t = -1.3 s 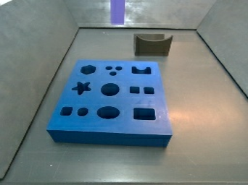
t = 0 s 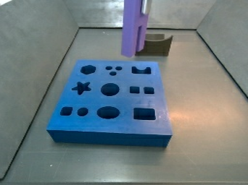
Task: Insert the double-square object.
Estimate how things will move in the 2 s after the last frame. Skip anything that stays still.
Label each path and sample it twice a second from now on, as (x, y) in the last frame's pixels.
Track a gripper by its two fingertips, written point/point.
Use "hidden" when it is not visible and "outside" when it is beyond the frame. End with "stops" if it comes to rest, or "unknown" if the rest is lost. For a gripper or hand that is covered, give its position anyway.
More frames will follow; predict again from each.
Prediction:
purple double-square peg: (135, 25) (140, 41) (144, 54) (144, 59) (144, 69)
robot gripper: (146, 14)/(132, 12) (149, 35)/(138, 31) (151, 52)/(143, 46) (147, 57)/(145, 51) (147, 68)/(146, 60)

